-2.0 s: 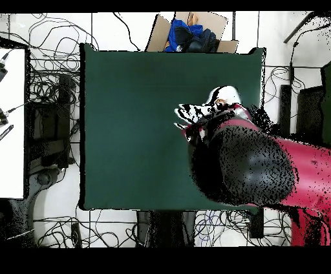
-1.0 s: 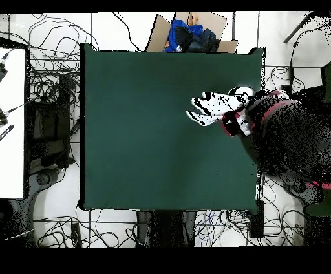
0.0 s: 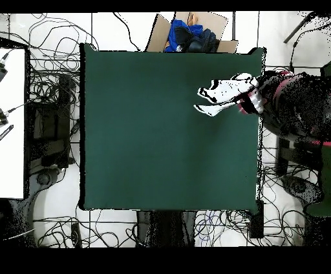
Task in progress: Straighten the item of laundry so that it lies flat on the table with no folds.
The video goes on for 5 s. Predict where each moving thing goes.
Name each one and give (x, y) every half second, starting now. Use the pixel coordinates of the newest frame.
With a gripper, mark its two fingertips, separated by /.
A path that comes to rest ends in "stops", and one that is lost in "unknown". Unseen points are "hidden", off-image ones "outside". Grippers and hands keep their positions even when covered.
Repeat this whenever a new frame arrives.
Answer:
white printed T-shirt: (228, 92) (228, 94) (222, 94) (217, 90) (216, 92) (215, 93) (212, 96) (206, 101) (201, 105) (199, 107) (198, 109)
gripper: (254, 86)/(254, 86) (250, 83)/(250, 83) (242, 78)/(242, 78) (226, 68)/(226, 68) (203, 76)/(203, 76) (187, 84)/(187, 84) (182, 102)/(182, 102) (183, 125)/(183, 125) (180, 134)/(180, 134) (181, 141)/(181, 141) (186, 148)/(186, 148)

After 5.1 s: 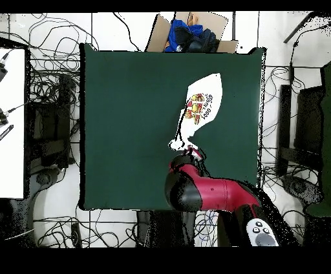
white printed T-shirt: (198, 110) (197, 115) (196, 125) (196, 138) (196, 145) (196, 145) (196, 145) (196, 144) (196, 141) (195, 145) (195, 145)
gripper: (186, 148)/(186, 148) (187, 159)/(187, 159) (189, 171)/(189, 171) (189, 183)/(189, 183) (190, 188)/(190, 188) (192, 189)/(192, 189) (189, 189)/(192, 186) (186, 188)/(192, 182) (189, 180)/(195, 174) (190, 177)/(197, 171) (186, 165)/(194, 159)

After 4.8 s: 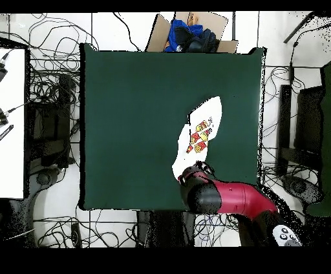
gripper: (187, 169)/(194, 162) (186, 159)/(193, 153) (183, 146)/(191, 139) (179, 131)/(186, 123) (170, 124)/(177, 116) (167, 123)/(175, 116) (173, 117)/(182, 113) (187, 112)/(197, 110) (191, 115)/(201, 113) (190, 122)/(200, 120) (186, 125)/(196, 124)

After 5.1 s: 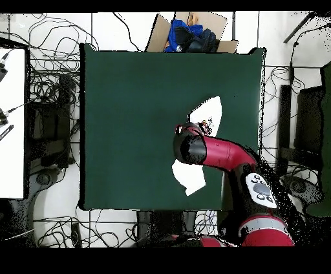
gripper: (185, 125)/(195, 124) (178, 130)/(188, 129) (170, 137)/(179, 135) (168, 139)/(177, 137) (169, 139)/(177, 138) (171, 144)/(179, 142) (170, 148)/(179, 147) (171, 149)/(179, 147) (174, 151)/(183, 149) (177, 152)/(185, 150) (177, 152)/(185, 150)

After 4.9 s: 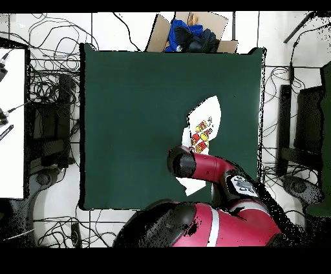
white printed T-shirt: (197, 145) (198, 145) (198, 144) (199, 144) (199, 144) (199, 143) (199, 143) (199, 143) (196, 142) (190, 138) (182, 134)
gripper: (177, 152)/(185, 150) (179, 153)/(187, 152) (181, 150)/(190, 148) (184, 149)/(192, 148) (187, 149)/(195, 148) (191, 148)/(194, 147) (193, 147)/(193, 147) (191, 146)/(191, 146) (181, 140)/(181, 140) (170, 135)/(170, 135) (160, 133)/(160, 133)

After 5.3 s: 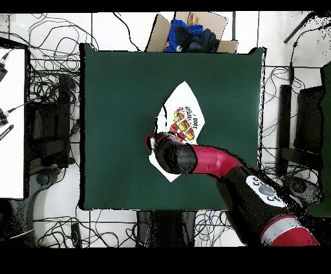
white printed T-shirt: (176, 132) (175, 132) (174, 133) (172, 133) (170, 134) (167, 135) (164, 136) (163, 137) (158, 142) (152, 146) (149, 148)
gripper: (155, 134)/(155, 134) (153, 140)/(153, 140) (150, 149)/(150, 149) (151, 155)/(151, 155) (147, 154)/(147, 154) (138, 155)/(138, 155) (133, 156)/(133, 156) (132, 157)/(132, 157) (126, 162)/(126, 162) (119, 169)/(119, 169) (117, 170)/(117, 170)

